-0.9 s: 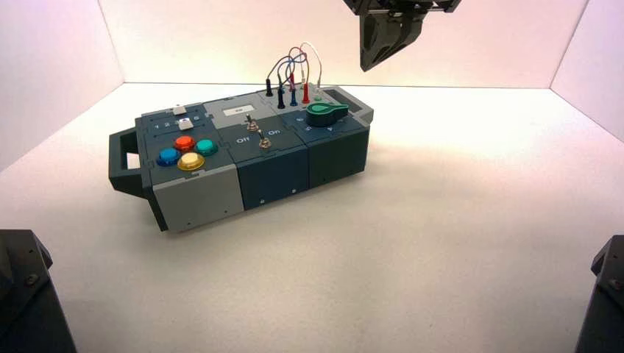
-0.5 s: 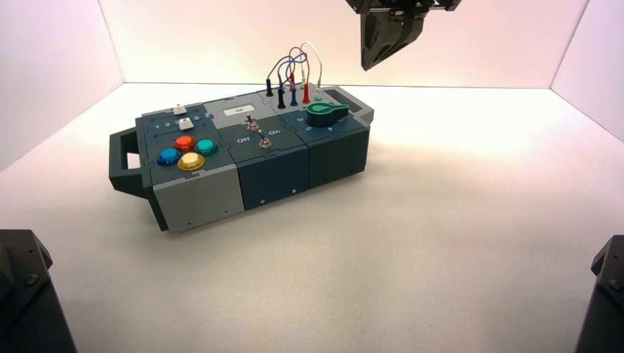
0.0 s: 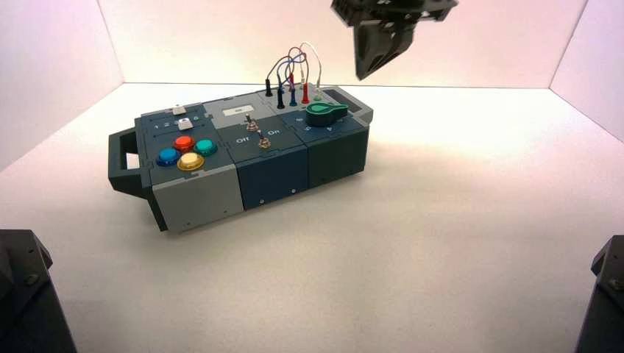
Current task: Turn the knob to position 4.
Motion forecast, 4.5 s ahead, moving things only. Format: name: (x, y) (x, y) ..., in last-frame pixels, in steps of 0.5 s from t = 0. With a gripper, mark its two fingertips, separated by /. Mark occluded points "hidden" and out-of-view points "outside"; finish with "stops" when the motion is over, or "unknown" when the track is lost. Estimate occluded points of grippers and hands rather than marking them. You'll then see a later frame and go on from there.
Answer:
robot gripper: (358, 79)/(362, 79) (351, 92)/(355, 92) (345, 105)/(348, 105) (345, 112)/(349, 112) (345, 119)/(349, 119) (340, 122)/(344, 122) (343, 125)/(347, 125) stops

